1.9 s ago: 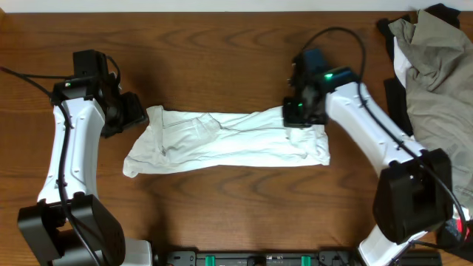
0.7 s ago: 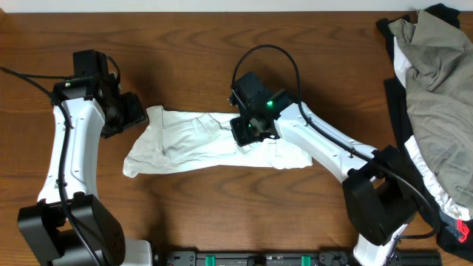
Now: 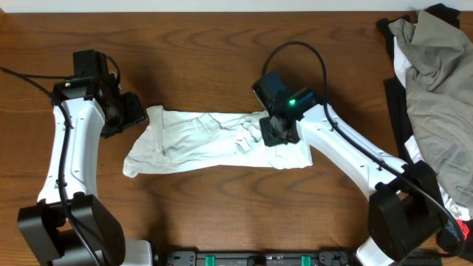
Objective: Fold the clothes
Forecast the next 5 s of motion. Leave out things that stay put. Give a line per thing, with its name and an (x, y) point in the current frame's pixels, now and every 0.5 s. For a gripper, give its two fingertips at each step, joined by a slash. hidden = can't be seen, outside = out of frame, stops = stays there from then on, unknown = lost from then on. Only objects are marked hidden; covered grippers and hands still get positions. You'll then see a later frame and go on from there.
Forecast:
white garment: (219, 141) (219, 141) (219, 141) (219, 141) (219, 141) (219, 141) (219, 141) (219, 141) (220, 141) (221, 140) (193, 138)
robot's left gripper: (121, 126)/(142, 117) (121, 126)/(142, 117) (121, 126)/(142, 117) (121, 126)/(142, 117) (121, 126)/(142, 117) (121, 127)/(142, 118) (118, 129)/(145, 118) (124, 136)/(153, 128) (136, 147)/(164, 142) (155, 145)/(159, 144) (127, 137)/(129, 137)
robot's right gripper: (272, 137)/(285, 135) (274, 146)/(285, 145) (251, 159)/(262, 155) (255, 148)/(265, 143) (261, 135)/(270, 131) (245, 112)/(257, 108) (291, 113)/(301, 112) (285, 138)/(294, 137) (283, 137)/(293, 136) (283, 137)/(293, 136) (282, 128)/(294, 126)

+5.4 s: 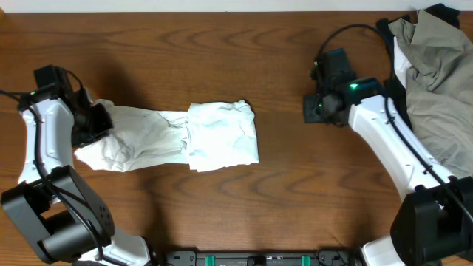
white garment: (170, 137) (197, 133) (221, 132) (237, 136) (241, 140) (240, 140) (239, 140) (240, 140) stops
robot's left gripper: (106, 134)/(108, 133) (171, 110)/(172, 110) (230, 111)/(231, 111) (241, 123)/(242, 123) (257, 138)/(266, 141) (215, 123)/(222, 123) (225, 152)/(230, 152) (251, 166)/(256, 167) (258, 153)/(263, 154) (211, 126)/(216, 125) (203, 105)/(213, 104)
robot's right gripper: (308, 112)/(322, 112) (330, 111)/(344, 113) (330, 111)/(344, 113) (330, 115)/(344, 117) (330, 115)/(344, 116) (303, 115)/(315, 114) (271, 117)/(273, 116) (271, 124)/(273, 124) (274, 131)/(276, 131) (276, 136)/(278, 136) (284, 140)/(286, 140)

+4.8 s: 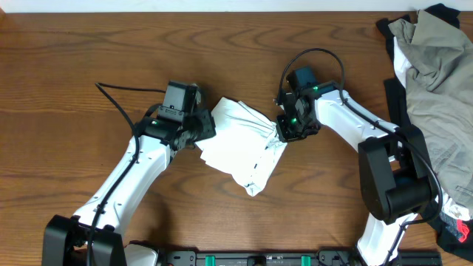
white garment: (241, 143) (241, 143) (241, 143) (242, 140) (243, 136) (242, 135) (241, 134) (238, 134) (239, 137) (244, 142) (239, 140)
robot's left gripper: (203, 124)/(213, 122) (193, 97)/(204, 97) (193, 120)/(204, 121) (191, 140)/(201, 140) (199, 172)/(201, 172) (191, 132)/(198, 132) (201, 98)/(209, 99) (204, 135)/(209, 135) (215, 166)/(216, 165) (211, 157)/(212, 157) (191, 140)/(196, 140)
robot's right gripper: (281, 138)/(282, 138) (284, 124)/(286, 123) (269, 146)/(271, 145) (261, 148)/(264, 147) (254, 116)/(266, 111) (259, 112)/(269, 107) (258, 141)/(264, 138) (255, 142)/(261, 139) (246, 115)/(260, 109) (282, 97)/(295, 94) (280, 140)/(291, 140)

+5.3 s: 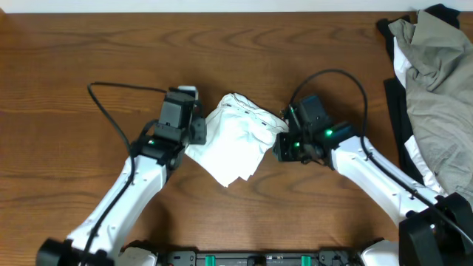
white garment: (236, 138) (234, 142) (232, 147) stops
robot's left gripper: (186, 117)/(200, 118) (193, 133)/(206, 134) (204, 163)/(207, 163) (204, 167)/(207, 168) stops
robot's right gripper: (272, 151)/(281, 151) (261, 158)/(269, 157) (249, 149)/(257, 148) (260, 142)/(266, 142) (273, 158)/(277, 158) (278, 158)/(282, 158) (264, 162)/(267, 162) (249, 162)/(252, 162) (249, 168)/(254, 167) (256, 169)/(261, 168) (259, 150)/(264, 149)

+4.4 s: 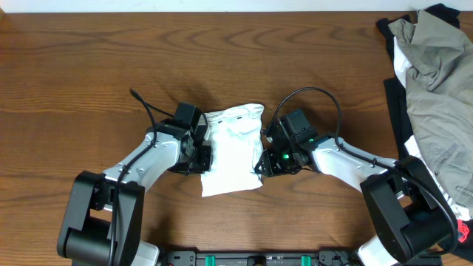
robot's left gripper: (203, 167)/(206, 167) (203, 167)/(206, 167) (203, 167)/(206, 167) (203, 167)/(206, 167) (203, 167)/(206, 167) (203, 167)/(206, 167) (203, 167)/(206, 167) (203, 167)/(206, 167) (203, 167)/(206, 167) (202, 170)/(204, 170) (191, 153)/(212, 155)
robot's right gripper: (256, 170)/(262, 169) (259, 154)/(263, 154) (260, 156)/(263, 155) (252, 157)/(256, 156) (254, 159)/(258, 159) (252, 163)/(256, 162) (250, 165)/(251, 165) (262, 156)/(262, 156) (276, 165)/(276, 165) (277, 159)/(277, 159) (271, 140)/(271, 140)

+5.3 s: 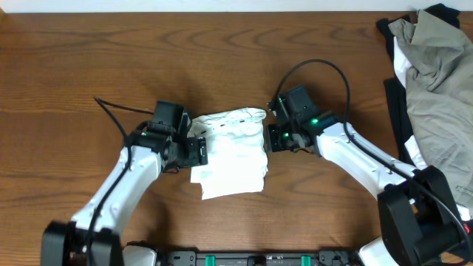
white garment: (231, 152) (213, 144) (196, 135) (166, 125) (113, 120) (104, 126) (99, 129) stops
robot's left gripper: (179, 158)/(206, 155) (200, 157)/(224, 153) (218, 160)/(219, 160) (147, 116)/(148, 116) (99, 135)/(100, 134) (95, 158)/(109, 130) (82, 123)/(96, 96) (116, 117)/(138, 97) (174, 112)/(210, 117) (134, 131)/(177, 133) (123, 144)/(167, 144)
robot's right gripper: (266, 141)/(266, 141) (256, 149)/(256, 149) (259, 153)/(259, 153) (294, 127)/(295, 127) (298, 136)/(298, 136) (299, 137)/(299, 137) (297, 137)/(302, 136) (289, 134)/(308, 133) (296, 109)/(331, 107) (335, 117)/(379, 115) (340, 160)/(382, 159)

